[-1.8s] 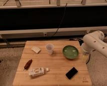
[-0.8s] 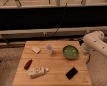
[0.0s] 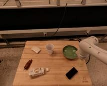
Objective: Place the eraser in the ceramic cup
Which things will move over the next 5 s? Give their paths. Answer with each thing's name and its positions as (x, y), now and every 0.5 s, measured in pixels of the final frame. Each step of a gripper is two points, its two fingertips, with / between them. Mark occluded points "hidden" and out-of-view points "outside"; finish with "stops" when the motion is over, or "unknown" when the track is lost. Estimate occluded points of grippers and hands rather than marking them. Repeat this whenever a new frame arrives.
robot's right gripper: (79, 66)/(75, 54) (78, 70)/(74, 59) (78, 74)/(72, 62) (77, 76)/(71, 64) (77, 76)/(70, 65) (76, 77)/(70, 65) (76, 78)/(70, 66) (76, 78)/(70, 67) (76, 79)/(70, 67) (76, 79)/(70, 68) (76, 79)/(69, 68)

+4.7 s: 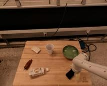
black eraser: (72, 73) (72, 73) (72, 73) (72, 73) (72, 73) (72, 72) (72, 71) (71, 69) (71, 67) (70, 64) (68, 62)
robot's right gripper: (76, 79)/(69, 68) (76, 80)/(69, 68) (74, 77)/(71, 72) (72, 75)/(72, 74) (73, 74)/(72, 74) (73, 73)/(72, 73) (73, 72)/(72, 71) (73, 70)/(72, 69) (72, 68)/(72, 67) (71, 66)/(70, 65) (69, 63)/(69, 63)

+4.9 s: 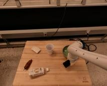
black eraser: (68, 63) (67, 60) (65, 58) (63, 56) (62, 53) (59, 50) (57, 48) (55, 47) (53, 46) (52, 45) (51, 45)
robot's right gripper: (70, 64)/(69, 63) (68, 61)/(68, 61) (66, 59)/(66, 58) (65, 57)/(64, 56) (63, 54)/(63, 53) (61, 51)/(61, 51) (59, 49)/(58, 49) (56, 48)/(56, 48) (55, 47)/(54, 46) (54, 46)/(53, 46) (55, 48)/(51, 44)

